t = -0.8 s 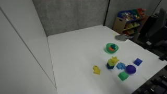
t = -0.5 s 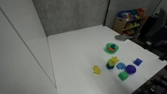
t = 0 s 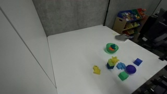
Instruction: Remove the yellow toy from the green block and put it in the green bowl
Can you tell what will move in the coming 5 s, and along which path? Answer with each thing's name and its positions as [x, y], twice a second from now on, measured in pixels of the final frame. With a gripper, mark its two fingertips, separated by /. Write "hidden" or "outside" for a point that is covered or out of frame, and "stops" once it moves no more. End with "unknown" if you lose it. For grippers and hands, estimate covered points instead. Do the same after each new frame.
yellow sun-shaped toy: [115, 60] [115, 60] [115, 60] [115, 60] [115, 60] [115, 60] [114, 60] [114, 58] [113, 52] [115, 45] [118, 43]
gripper: [148, 42]/[140, 45] [140, 39]/[131, 39] [133, 44]/[124, 45] [127, 49]/[118, 51] [123, 53]/[114, 55] [121, 56]/[112, 58] [117, 58]/[113, 59] [116, 58]/[114, 58] [114, 50]/[113, 50] [117, 42]/[115, 42] [120, 41]/[119, 41]

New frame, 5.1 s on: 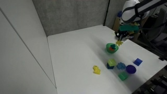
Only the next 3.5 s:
yellow sun-shaped toy: [119, 43] [117, 45] [115, 47] [114, 49] stops
gripper: [121, 41]/[119, 41] [124, 39]/[116, 39] [127, 38]/[117, 38] [136, 34]/[125, 35] [152, 30]/[140, 32] [162, 27]/[150, 28] [162, 32]/[151, 34] [164, 32]/[155, 36]

